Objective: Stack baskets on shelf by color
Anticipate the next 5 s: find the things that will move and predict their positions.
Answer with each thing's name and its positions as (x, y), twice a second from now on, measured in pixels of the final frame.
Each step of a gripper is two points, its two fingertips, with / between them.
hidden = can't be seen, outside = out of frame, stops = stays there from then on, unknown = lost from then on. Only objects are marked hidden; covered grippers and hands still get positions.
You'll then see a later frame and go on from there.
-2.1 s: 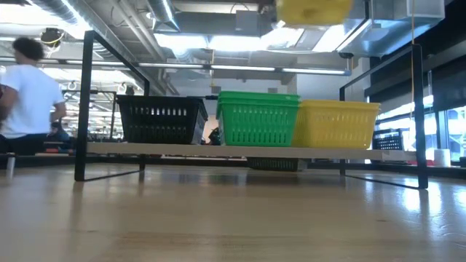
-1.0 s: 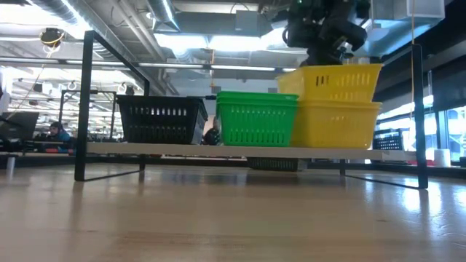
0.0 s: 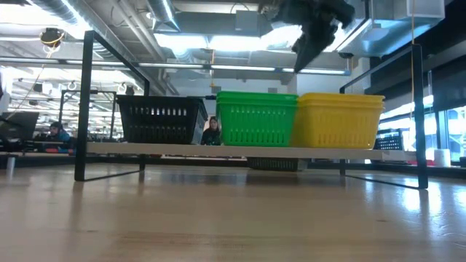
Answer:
black plastic basket: (276, 155) (276, 155) (276, 155) (276, 155) (276, 155) (276, 155) hidden hidden (254, 55) (208, 15) (169, 41)
robot's left gripper: outside (206, 3)/(210, 1) (204, 45)/(207, 43) (204, 59)/(207, 57) (205, 58)/(207, 57) (204, 58)/(207, 57) (204, 58)/(207, 57) (203, 58)/(205, 57) (194, 47)/(195, 46) (183, 32)/(184, 31) outside
robot's right gripper: (299, 71)/(296, 75) (294, 43)/(292, 45) (284, 78)/(286, 82) (279, 131)/(283, 133) (280, 143)/(284, 144) (283, 160)/(287, 160) (287, 153)/(287, 153) (278, 103)/(278, 103) (279, 67)/(279, 67) (236, 26)/(236, 26) (195, 60)/(195, 60)

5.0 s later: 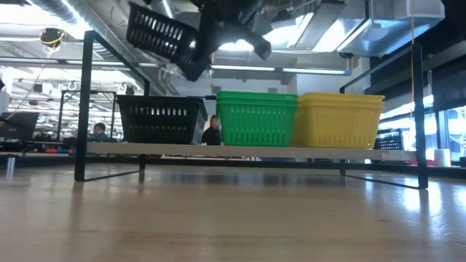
black plastic basket: (169, 41) (173, 63) (171, 67) (164, 72) (163, 75) (161, 78) (160, 79) (160, 81) (160, 79) (163, 71) (162, 82)
robot's right gripper: (195, 60)/(195, 60) (202, 80)/(202, 80) (201, 85)/(204, 87) (195, 80)/(200, 84) (193, 80)/(199, 84) (189, 77)/(197, 83) (192, 79)/(198, 84) stops

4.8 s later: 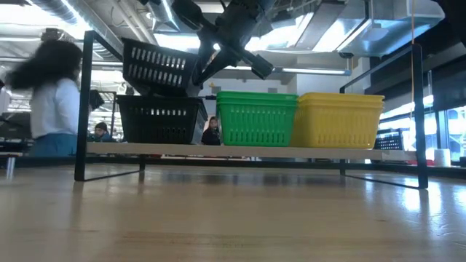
black plastic basket: (163, 69) (162, 102) (161, 116) stops
robot's left gripper: (161, 2)/outside (161, 2)/outside (161, 5)/(159, 2) (159, 8)/(158, 7) outside outside outside outside outside (121, 43)/(121, 43) (125, 72)/(125, 72)
robot's right gripper: (192, 83)/(195, 86) (187, 75)/(196, 82) (191, 42)/(199, 49) (221, 3)/(221, 4) outside outside outside outside outside (373, 27)/(373, 27) (359, 54)/(359, 54)

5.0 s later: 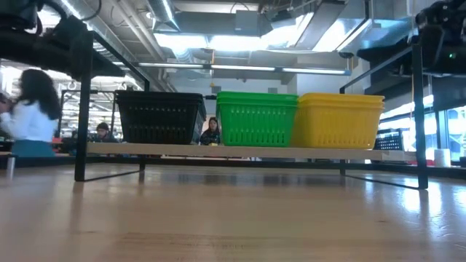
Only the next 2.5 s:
robot's left gripper: (125, 72)/(125, 72) (126, 91)/(126, 91) stops

